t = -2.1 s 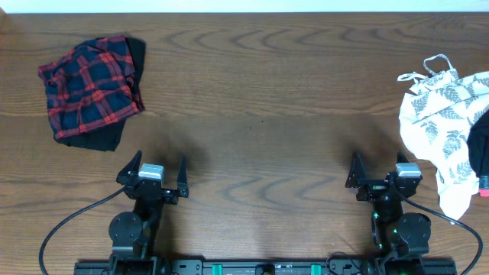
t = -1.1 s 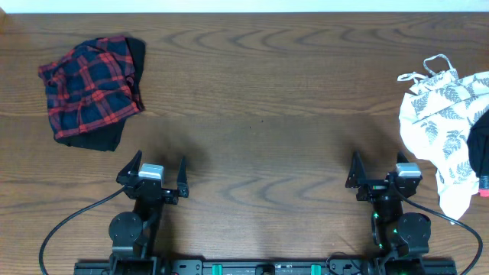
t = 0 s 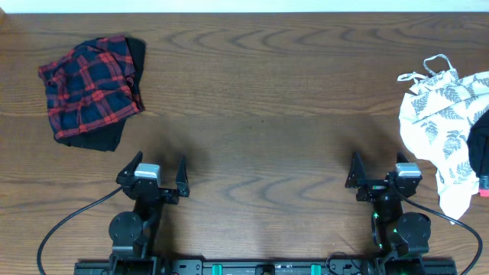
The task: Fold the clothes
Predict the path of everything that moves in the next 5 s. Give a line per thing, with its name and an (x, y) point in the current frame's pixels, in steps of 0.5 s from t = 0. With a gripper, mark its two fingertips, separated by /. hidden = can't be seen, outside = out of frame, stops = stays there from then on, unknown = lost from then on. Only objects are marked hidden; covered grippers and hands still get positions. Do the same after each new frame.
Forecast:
black garment with grey and red band: (481, 150) (481, 150) (481, 150) (481, 150) (481, 150) (482, 147) (484, 145) (423, 130) (319, 106) (299, 102) (299, 102)
robot's left gripper: (143, 152)/(183, 156) (139, 150)/(179, 148) (136, 137)/(178, 134) (136, 137)/(178, 134) (136, 137)/(178, 134) (136, 137)/(178, 134) (137, 137)/(178, 134) (137, 137)/(178, 134) (137, 137)/(178, 133) (138, 137)/(179, 133) (142, 138)/(181, 134)
robot's right gripper: (354, 153)/(395, 153) (365, 144)/(409, 147) (376, 122)/(421, 132) (480, 153)/outside (480, 154)/outside (473, 156)/outside (487, 167)/(487, 167) (484, 97)/(484, 98) (414, 93)/(464, 99) (370, 106)/(398, 108) (337, 101)/(356, 105)

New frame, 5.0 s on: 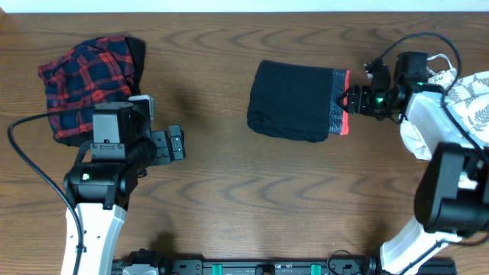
black garment with grey and red band: (299, 102) (299, 102) (296, 101) (293, 101) (316, 93) (346, 82) (376, 81) (408, 87) (439, 93) (429, 87) (372, 93)
robot's right gripper: (337, 101)/(356, 105) (332, 98)/(349, 103) (329, 101)/(345, 107) (337, 105)/(337, 105) (332, 100)/(332, 100) (366, 30)/(366, 30) (460, 32)/(460, 32) outside outside outside (283, 47)/(303, 40)

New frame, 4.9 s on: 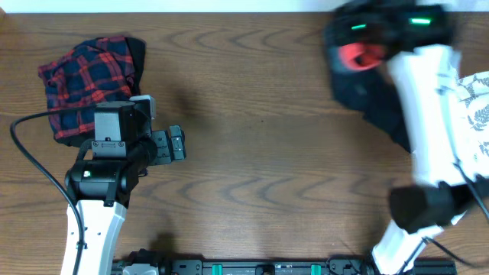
black garment with grey and red band: (380, 90) (342, 105) (342, 105) (342, 105) (342, 106) (321, 109) (277, 115) stops
robot's left gripper: (143, 139)/(182, 134) (143, 139)/(182, 134) (143, 138)/(182, 133) (143, 138)/(182, 134) (143, 138)/(182, 134) (143, 138)/(182, 134) (142, 133)/(182, 128) (192, 120)/(202, 119) (215, 142)/(225, 141) (221, 143)/(230, 142) (221, 142)/(231, 142)
robot's right gripper: (316, 30)/(321, 29) (271, 66)/(294, 54) (293, 81)/(309, 77) (290, 89)/(305, 86) (291, 98)/(291, 98) (232, 98)/(232, 98) (238, 112)/(252, 105) (300, 100)/(322, 95) (334, 117)/(358, 113) (337, 122)/(354, 115) (332, 131)/(351, 121)

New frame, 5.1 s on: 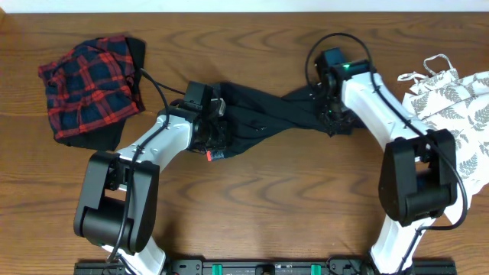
robot's left gripper: (221, 142)/(231, 142) (221, 142)/(231, 142) (221, 143)/(232, 142) (221, 143)/(232, 142) (221, 143)/(233, 142) (221, 143)/(233, 142) (222, 143)/(233, 142) (222, 143)/(233, 142) (199, 113)/(228, 115) (195, 111)/(226, 112) (202, 112)/(229, 112)
robot's right gripper: (331, 130)/(348, 119) (332, 128)/(346, 119) (322, 131)/(332, 122) (328, 126)/(335, 120) (331, 134)/(331, 134) (339, 111)/(339, 111) (351, 39)/(351, 39) (337, 70)/(374, 64) (319, 107)/(356, 103) (330, 119)/(366, 122) (330, 119)/(366, 123)

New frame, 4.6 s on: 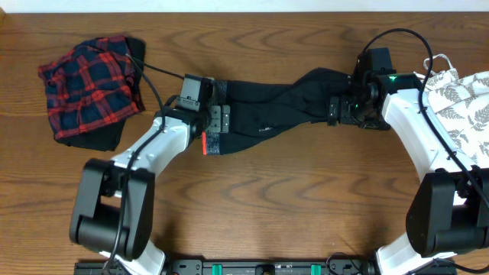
robot's left gripper: (195, 115)/(225, 116) (203, 113)/(230, 113) (209, 113)/(227, 114) (207, 114)/(225, 114) (210, 113)/(227, 116) (219, 113)/(231, 117) (214, 115)/(227, 119) (223, 107)/(224, 108) (220, 100)/(220, 100) (215, 100)/(216, 100) (215, 100)/(215, 100)
robot's right gripper: (330, 119)/(366, 123) (330, 119)/(366, 123) (328, 120)/(363, 125) (327, 120)/(363, 126) (327, 120)/(362, 126) (327, 122)/(363, 128) (327, 122)/(363, 128) (328, 120)/(361, 127) (343, 114)/(372, 127) (333, 116)/(357, 127) (333, 115)/(355, 126)

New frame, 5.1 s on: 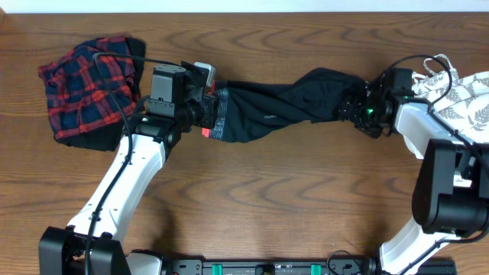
robot's right gripper: (334, 116)/(354, 128) (326, 127)/(335, 141) (325, 124)/(328, 129) (324, 127)/(328, 132) (324, 124)/(328, 130) (327, 121)/(329, 127) (333, 121)/(337, 128) (339, 123)/(342, 129) (336, 117)/(339, 123) (335, 115)/(336, 118) (335, 115)/(335, 115)

